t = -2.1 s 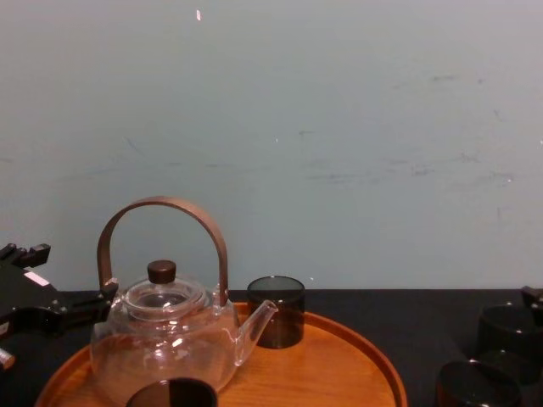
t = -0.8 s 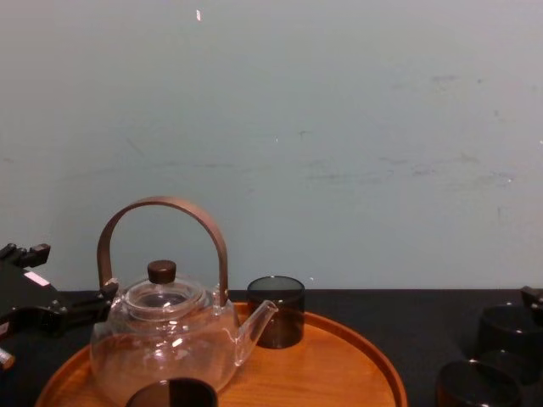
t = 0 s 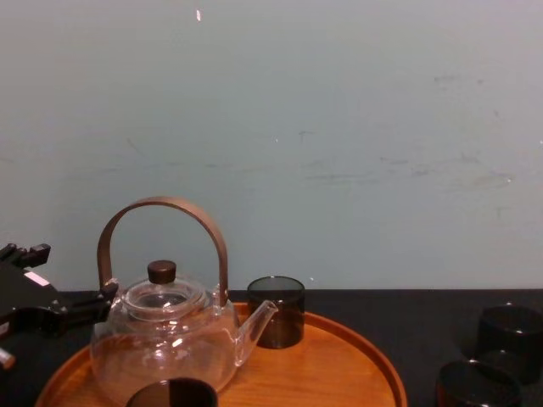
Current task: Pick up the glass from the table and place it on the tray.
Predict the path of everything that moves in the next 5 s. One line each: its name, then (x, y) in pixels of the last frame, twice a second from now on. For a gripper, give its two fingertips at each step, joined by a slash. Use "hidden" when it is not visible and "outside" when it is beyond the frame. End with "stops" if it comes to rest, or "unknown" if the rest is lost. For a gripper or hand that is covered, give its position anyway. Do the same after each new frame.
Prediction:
smoked drinking glass: (478, 404) (478, 404) (478, 404) (478, 404) (478, 404) (475, 405) (467, 405) (461, 400) (426, 375) (380, 361) (329, 360)
right gripper: outside outside outside outside (476, 405)/(523, 370) (433, 405)/(482, 371) (429, 405)/(481, 378) (423, 403)/(475, 372) (392, 385)/(444, 346) (344, 372)/(397, 329) (292, 375)/(347, 326)

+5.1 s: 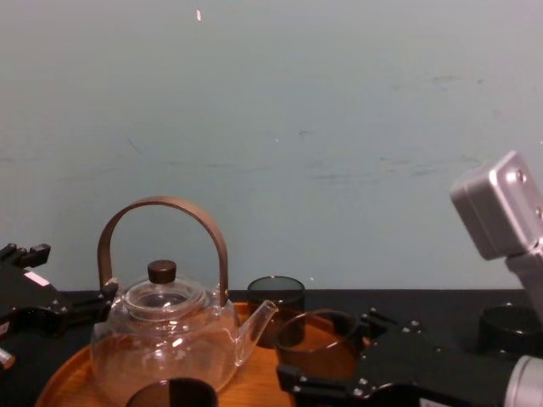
smoked drinking glass: (319, 360) (288, 376) (278, 387) (279, 396) (280, 401) (280, 403) stops
right gripper: (282, 376)/(337, 325) (251, 393)/(307, 337) (240, 404)/(297, 349) (240, 405)/(297, 360) (241, 405)/(298, 368) (240, 405)/(298, 374) (240, 405)/(297, 379) (244, 405)/(305, 385) (272, 405)/(335, 392) (347, 405)/(408, 392) (421, 405)/(476, 387)

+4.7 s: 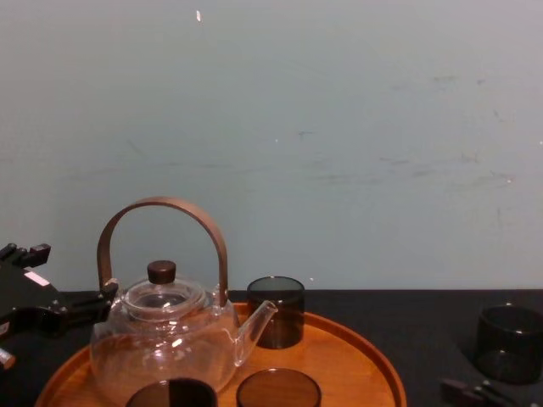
right gripper: (386, 405)/(445, 389) (444, 405)/(497, 386) outside outside (533, 363)/(541, 326) (521, 357)/(541, 322) (506, 349)/(541, 316) (491, 341)/(540, 310) (480, 342)/(530, 318) (474, 343)/(523, 326) (475, 343)/(523, 325)

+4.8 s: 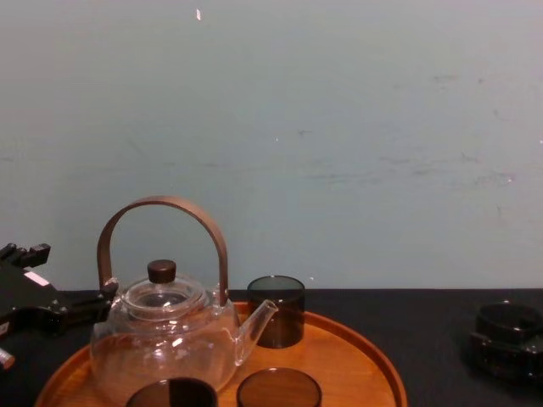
smoked drinking glass: (507, 342) (508, 341) (509, 341) (508, 341) (508, 341) (501, 333) (482, 311) (428, 305) (381, 320) (352, 338) (335, 350)
right gripper: (474, 343)/(523, 326) (475, 342)/(523, 325) (476, 342)/(524, 325) (475, 342)/(524, 325) (475, 342)/(524, 325) (469, 335)/(516, 317) (449, 314)/(496, 293) (395, 311)/(441, 287) (348, 329)/(393, 301) (319, 348)/(364, 319) (302, 361)/(346, 330)

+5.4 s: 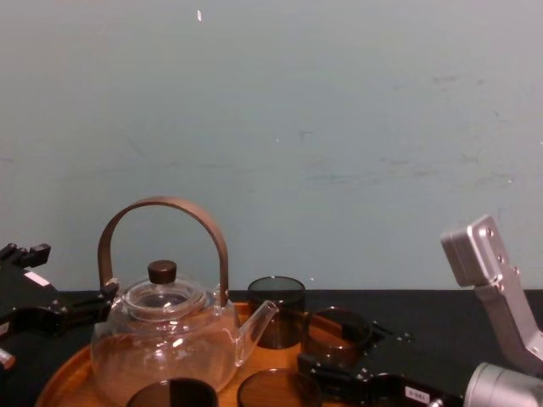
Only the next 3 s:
right gripper: (302, 363)/(346, 332) (328, 369)/(373, 336) (355, 375)/(400, 339) (381, 382)/(427, 343) (458, 328)/(506, 299) (494, 303)/(541, 278) (493, 303)/(541, 278)

